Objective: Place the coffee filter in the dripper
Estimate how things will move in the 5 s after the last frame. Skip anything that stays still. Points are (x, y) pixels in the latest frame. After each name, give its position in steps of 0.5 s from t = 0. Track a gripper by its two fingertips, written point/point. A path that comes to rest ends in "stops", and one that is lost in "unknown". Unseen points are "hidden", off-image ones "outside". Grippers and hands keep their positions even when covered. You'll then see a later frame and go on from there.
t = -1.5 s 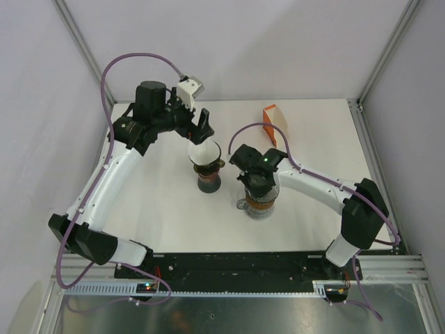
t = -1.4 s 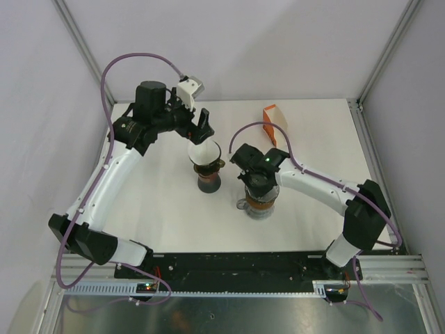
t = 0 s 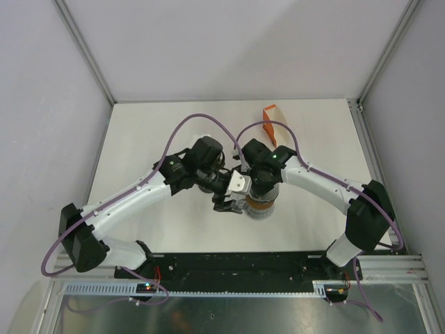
robot's left gripper: (249, 191)/(242, 212) (250, 190)/(245, 208) (249, 192)/(245, 206) (249, 192)/(245, 206) (249, 192)/(246, 206) (249, 192)/(246, 205) (250, 188)/(247, 205) (252, 182)/(249, 202) (253, 181)/(250, 203) (251, 186)/(248, 205) (251, 189)/(247, 208)
robot's right gripper: (258, 195)/(258, 195) (256, 195)/(256, 195) (257, 190)/(258, 189) (259, 178)/(264, 176) (270, 180)/(281, 176) (269, 182)/(278, 179) (270, 182)/(278, 179) (270, 180)/(279, 177) (268, 180)/(278, 177) (267, 183)/(277, 180) (268, 186)/(277, 183)

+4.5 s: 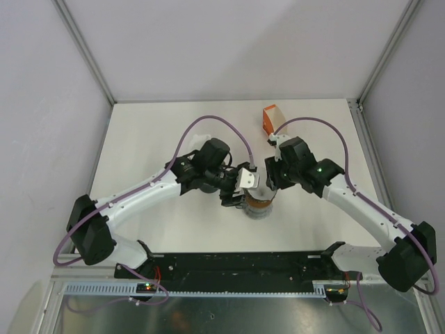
robot's left gripper: (251, 186)/(248, 205) (251, 189)/(247, 208) (252, 187)/(248, 207) (250, 185)/(247, 202) (247, 187)/(245, 202) (247, 187)/(245, 202) (249, 179)/(247, 200) (251, 173)/(249, 199) (245, 158)/(247, 185) (148, 107)/(174, 120) (89, 159)/(115, 154)
robot's right gripper: (267, 183)/(277, 180) (268, 186)/(277, 183) (268, 185)/(277, 182) (268, 185)/(277, 182) (267, 185)/(276, 181) (264, 180)/(276, 176) (265, 174)/(280, 169) (263, 169)/(284, 162) (273, 161)/(294, 156) (309, 139)/(332, 144) (317, 145)/(340, 152)

